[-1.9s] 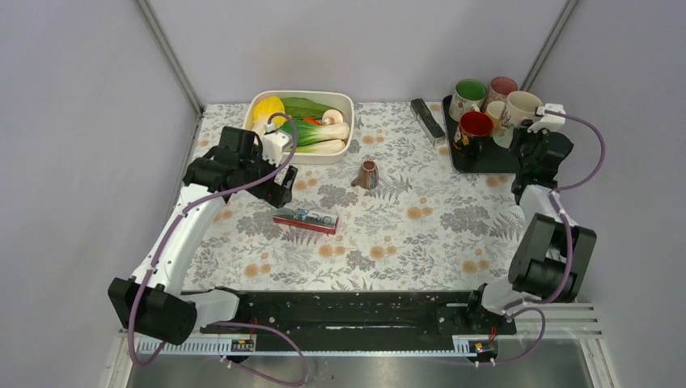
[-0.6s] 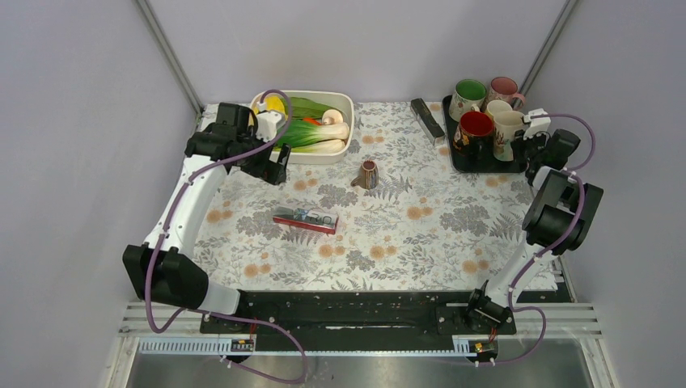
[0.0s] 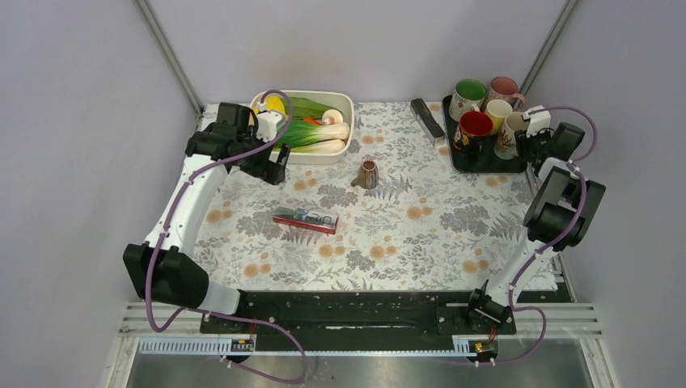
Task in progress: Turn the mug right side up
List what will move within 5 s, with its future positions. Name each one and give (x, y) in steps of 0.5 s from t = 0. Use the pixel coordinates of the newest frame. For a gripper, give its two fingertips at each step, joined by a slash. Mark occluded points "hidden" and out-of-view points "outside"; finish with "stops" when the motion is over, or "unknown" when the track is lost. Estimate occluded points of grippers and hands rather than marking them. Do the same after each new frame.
robot's right gripper: (517, 147)/(531, 142) (522, 144)/(535, 140) (518, 145)/(544, 136) (519, 148)/(549, 144) (495, 156)/(505, 153) (476, 157)/(486, 152) (475, 147)/(485, 142) (476, 152)/(489, 146) (481, 136)/(511, 127) (364, 180)/(369, 151) (357, 188)/(344, 165)

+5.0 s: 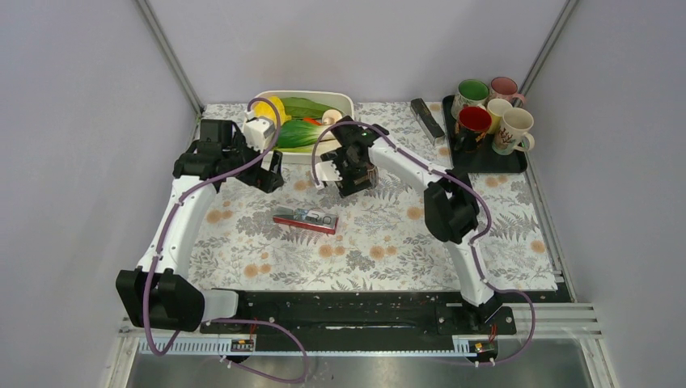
small brown striped mug: (367, 175) (367, 176) (365, 177) (349, 166) (342, 167) (341, 163) (337, 164) (324, 177) (315, 190) (315, 196) hidden
robot's left gripper: (257, 169)/(283, 182) (256, 169)/(282, 182) (256, 168)/(282, 181) (268, 153)/(291, 169) (308, 147)/(321, 171) (319, 149)/(328, 169) (341, 155)/(341, 157) (311, 164)/(313, 166) (306, 189)/(308, 191) stops
robot's right gripper: (357, 188)/(344, 165) (360, 189)/(353, 178) (356, 186)/(355, 185) (334, 164)/(334, 163) (328, 160)/(328, 158) (332, 159)/(332, 157) (327, 148)/(327, 146) (354, 172)/(361, 134) (354, 208)/(352, 178) (338, 209)/(335, 189) (334, 204)/(332, 189)

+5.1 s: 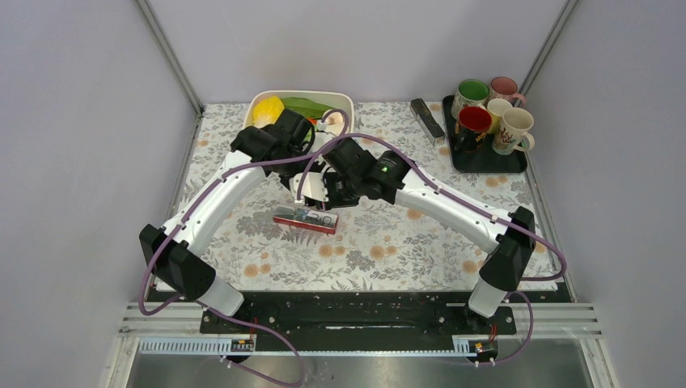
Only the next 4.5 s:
small brown striped mug: hidden hidden (329, 194) (382, 172) (457, 156) (486, 151) stops
robot's left gripper: (308, 194)/(310, 196) (308, 194)/(311, 196) (295, 176)/(311, 188) (276, 159)/(298, 172) (267, 157)/(291, 168) (263, 153)/(289, 164) (260, 153)/(287, 163) (254, 155)/(283, 163) (244, 186)/(273, 186) (229, 189)/(259, 185)
robot's right gripper: (334, 201)/(333, 191) (333, 198)/(332, 195) (342, 197)/(342, 195) (393, 185)/(393, 183) (477, 152)/(478, 152) (489, 159)/(490, 159) (481, 160)/(495, 161) (478, 149)/(508, 148) (462, 193)/(489, 199) (466, 200)/(491, 210)

